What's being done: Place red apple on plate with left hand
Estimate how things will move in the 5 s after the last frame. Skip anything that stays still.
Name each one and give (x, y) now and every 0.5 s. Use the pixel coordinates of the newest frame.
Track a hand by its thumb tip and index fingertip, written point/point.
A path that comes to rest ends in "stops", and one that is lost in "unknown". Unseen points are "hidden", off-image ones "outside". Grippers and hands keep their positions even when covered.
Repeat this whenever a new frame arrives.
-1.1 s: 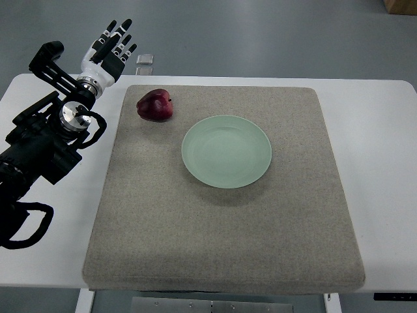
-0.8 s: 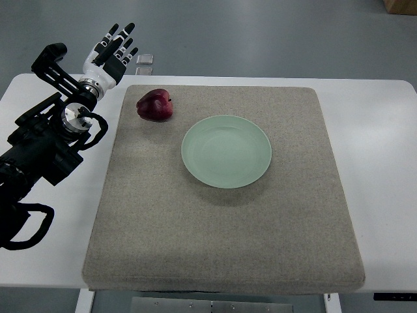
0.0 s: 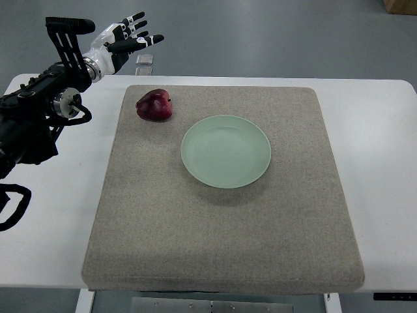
red apple: (155, 106) (155, 106) (155, 106) (155, 106) (155, 106) (155, 106) (158, 107) (179, 102) (200, 97) (224, 122) (224, 136)
black and white robot hand: (162, 37)/(143, 14) (160, 63)/(157, 18) (154, 98)/(175, 51) (143, 122)/(173, 84) (143, 126)/(171, 87) (150, 124)/(173, 87) (154, 124)/(173, 93) (174, 120)/(195, 88) (194, 116)/(218, 82) (216, 140)/(244, 109) (216, 153)/(244, 124)

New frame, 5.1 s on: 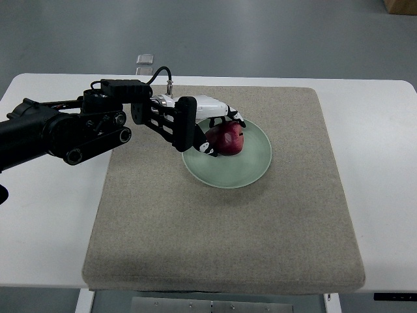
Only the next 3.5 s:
red apple: (224, 138) (228, 140) (233, 142) (230, 143) (229, 142) (227, 142) stops
black and white robot hand: (216, 155)/(244, 127) (214, 159)/(247, 125) (213, 163)/(250, 123) (194, 145)/(226, 103) (173, 107)/(187, 59) (158, 62)/(146, 25) (142, 32)/(119, 21) (139, 29)/(122, 21)

